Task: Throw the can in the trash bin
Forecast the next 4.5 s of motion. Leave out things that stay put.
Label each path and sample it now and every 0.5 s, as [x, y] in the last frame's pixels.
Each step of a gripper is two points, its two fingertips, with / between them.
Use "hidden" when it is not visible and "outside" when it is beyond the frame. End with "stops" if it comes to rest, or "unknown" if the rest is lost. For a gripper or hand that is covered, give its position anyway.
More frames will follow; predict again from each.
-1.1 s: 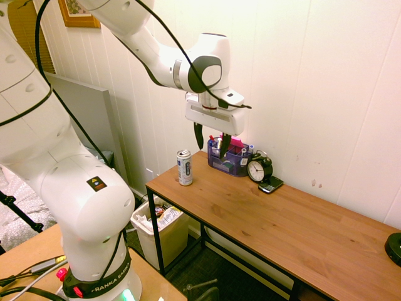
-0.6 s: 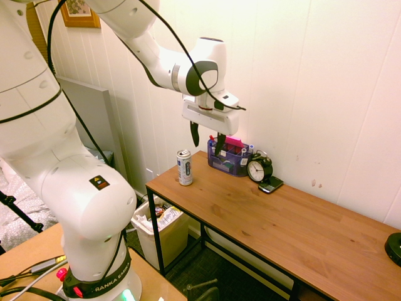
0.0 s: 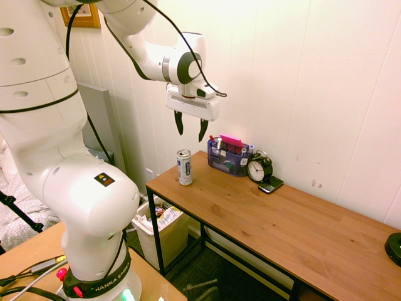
silver and blue drink can: [185, 167] [185, 167] [185, 167] [185, 167] [183, 162] [179, 153] [175, 143] [172, 165] [169, 191] [167, 216]
gripper: [199, 139]/[181, 133] [192, 151]/[175, 146] [195, 160]/[179, 155] [195, 161]/[179, 155] [194, 162]/[178, 156] [191, 163]/[178, 159] [186, 148]/[177, 145] [165, 122]/[155, 120] [164, 126]/[155, 125] [170, 126]/[157, 123]

